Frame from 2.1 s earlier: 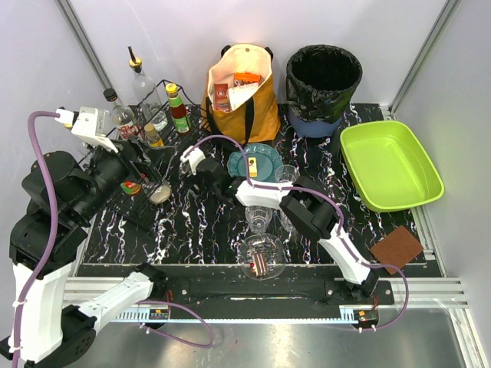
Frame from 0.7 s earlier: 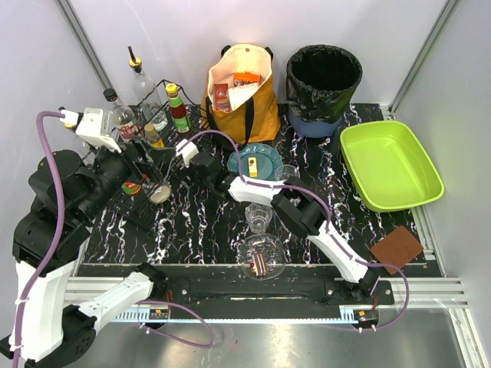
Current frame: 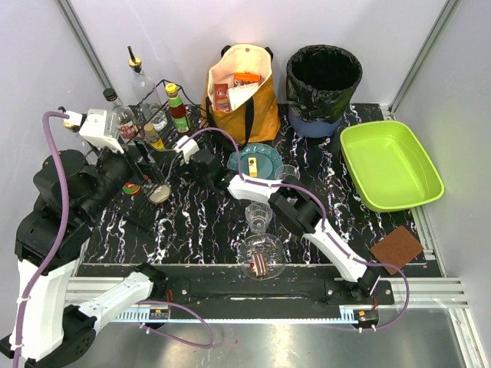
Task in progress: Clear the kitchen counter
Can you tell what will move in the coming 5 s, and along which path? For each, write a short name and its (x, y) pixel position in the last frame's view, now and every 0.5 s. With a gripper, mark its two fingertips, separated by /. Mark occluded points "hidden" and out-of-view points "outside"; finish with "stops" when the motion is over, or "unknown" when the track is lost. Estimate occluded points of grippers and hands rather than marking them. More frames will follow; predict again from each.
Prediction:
robot's left gripper: (145, 146)/(176, 150) (146, 147)/(177, 151) (146, 148)/(177, 151) (148, 149)/(178, 152) (149, 149)/(179, 153) (155, 152)/(186, 156) (190, 168)/(216, 168) (219, 185)/(235, 176) (231, 187)/(240, 177) (237, 187)/(241, 179) (241, 181)/(242, 177)
robot's right gripper: (180, 171)/(197, 155) (183, 174)/(200, 158) (189, 167)/(199, 159) (193, 162)/(195, 160) (189, 163)/(192, 161) (193, 161)/(204, 153) (253, 146)/(273, 145) (272, 147)/(289, 147) (273, 156)/(291, 156) (277, 153)/(295, 153) (284, 154)/(302, 154)

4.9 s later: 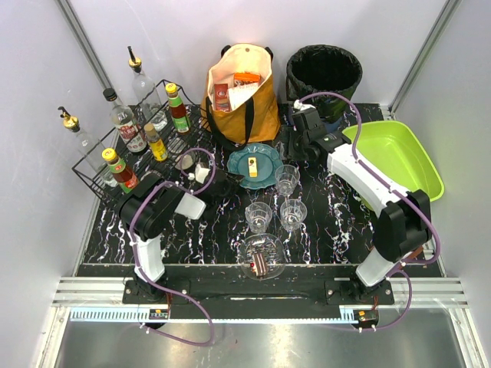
teal plate: (255, 166) (257, 163) (254, 170) (252, 167) (249, 152) (251, 141) (251, 133) (257, 118) (299, 74) (344, 54) (337, 59)
yellow cake slice: (252, 166) (255, 163) (251, 170) (249, 167) (245, 152) (247, 141) (246, 134) (252, 118) (294, 73) (336, 53) (328, 74)
robot's left gripper: (240, 183)/(242, 177) (242, 176)/(242, 175) (237, 180)/(237, 180) (234, 180)/(234, 180) (229, 165)/(229, 165) (230, 153)/(230, 153) (229, 148)/(230, 146) (222, 137)/(231, 119) (208, 135)/(223, 124) (200, 134)/(220, 127) (197, 135)/(217, 128)
robot's right gripper: (282, 154)/(300, 154) (286, 150)/(305, 151) (288, 150)/(306, 151) (284, 156)/(304, 158) (280, 156)/(303, 159) (267, 146)/(282, 154) (269, 147)/(269, 147) (274, 134)/(274, 134) (311, 91)/(311, 92) (350, 70)/(350, 70) (342, 73)/(342, 73)

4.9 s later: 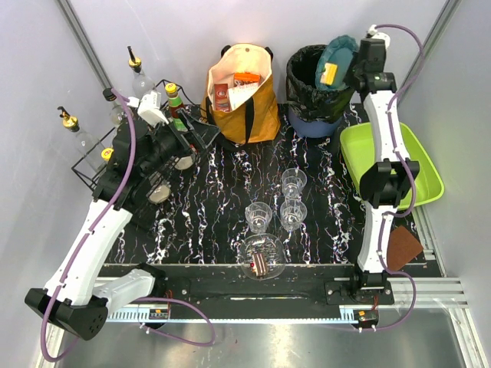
teal plate: (338, 64) (336, 48) (401, 48) (404, 110) (392, 146) (387, 151) (381, 153) (378, 156) stops
robot's left gripper: (197, 135)/(218, 128) (196, 135)/(217, 129) (197, 138)/(217, 133) (198, 143)/(219, 138) (198, 145)/(221, 141) (201, 145)/(224, 142) (206, 148)/(228, 145) (208, 152)/(230, 149) (226, 183)/(248, 186) (213, 216)/(235, 220) (225, 245)/(237, 244)
robot's right gripper: (349, 76)/(349, 76) (344, 57)/(344, 57) (405, 53)/(406, 53) (420, 127)/(420, 127) (399, 167)/(399, 167) (388, 163)/(388, 163) (381, 156)/(382, 167) (379, 159)/(383, 179) (370, 140)/(382, 158) (330, 190)/(346, 204) (326, 207)/(342, 222)

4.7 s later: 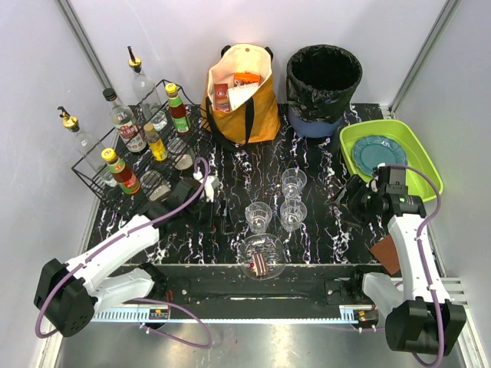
clear glass plate: (262, 257) (262, 257) (262, 257) (259, 256) (260, 244) (264, 206) (256, 186) (256, 178) (259, 166) (280, 124) (301, 83)
chocolate layer cake slice: (259, 265) (259, 265) (259, 265) (260, 262) (259, 251) (265, 214) (257, 193) (258, 184) (261, 171) (279, 129) (298, 88)
robot's left gripper: (214, 228)/(234, 230) (232, 245)/(242, 244) (244, 247)/(247, 247) (240, 247)/(240, 247) (240, 233)/(240, 233) (242, 195)/(242, 195) (233, 179)/(233, 179) (231, 171)/(231, 171) (231, 166)/(236, 165) (209, 157)/(233, 151) (177, 145)/(205, 141)
robot's right gripper: (327, 203)/(342, 218) (327, 206)/(343, 220) (328, 204)/(344, 219) (331, 198)/(347, 212) (332, 172)/(347, 186) (288, 157)/(305, 164) (267, 153)/(281, 158) (265, 163)/(276, 167) (267, 167)/(267, 167) (268, 149)/(268, 149) (308, 92)/(308, 92)

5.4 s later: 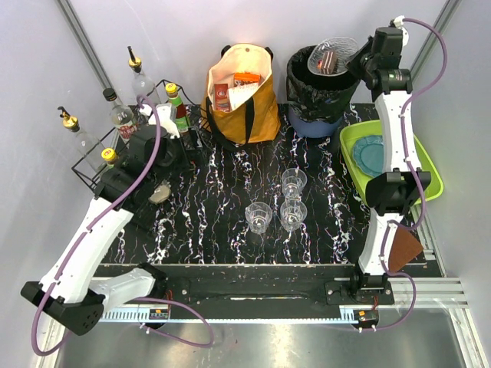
clear glass plate: (335, 57) (338, 55) (330, 61) (371, 50) (387, 128) (383, 148) (381, 156) stops
clear drinking glass: (259, 217) (259, 217) (259, 217) (259, 217) (259, 217) (259, 217) (259, 217) (259, 217) (259, 217) (258, 211) (257, 205)
robot's left gripper: (182, 154)/(210, 151) (184, 157)/(212, 156) (184, 159)/(212, 157) (187, 161)/(214, 162) (196, 160)/(222, 162) (199, 162)/(224, 164) (199, 165)/(225, 167) (207, 173)/(231, 175) (227, 193)/(249, 200) (239, 207)/(249, 210) (242, 214)/(243, 215)
robot's right gripper: (347, 62)/(347, 62) (352, 55)/(352, 55) (349, 52)/(349, 52) (393, 49)/(393, 49) (407, 135)/(407, 135) (393, 159)/(393, 159) (390, 160)/(392, 165) (388, 152)/(398, 171) (391, 141)/(404, 162) (355, 154)/(364, 174) (348, 163)/(358, 181)

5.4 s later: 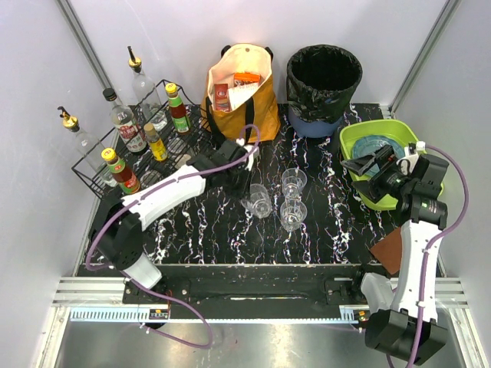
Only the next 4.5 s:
clear drinking glass: (256, 200) (274, 149) (287, 114) (295, 107) (299, 109) (299, 114) (320, 133) (372, 154) (412, 167) (416, 169)
robot's left gripper: (247, 198)/(248, 199) (270, 133)/(271, 133) (283, 115)/(283, 115) (290, 108)/(290, 107) (296, 115)/(296, 115) (292, 121)/(298, 115) (227, 128)/(247, 124) (209, 147)/(233, 148) stops
robot's right gripper: (343, 163)/(353, 181) (320, 141)/(327, 156) (310, 113)/(310, 123) (305, 105)/(302, 116) (306, 104)/(302, 113) (302, 109)/(301, 118) (312, 123)/(324, 135) (383, 142)/(400, 156) (423, 164)/(441, 177) (415, 171)/(432, 183)

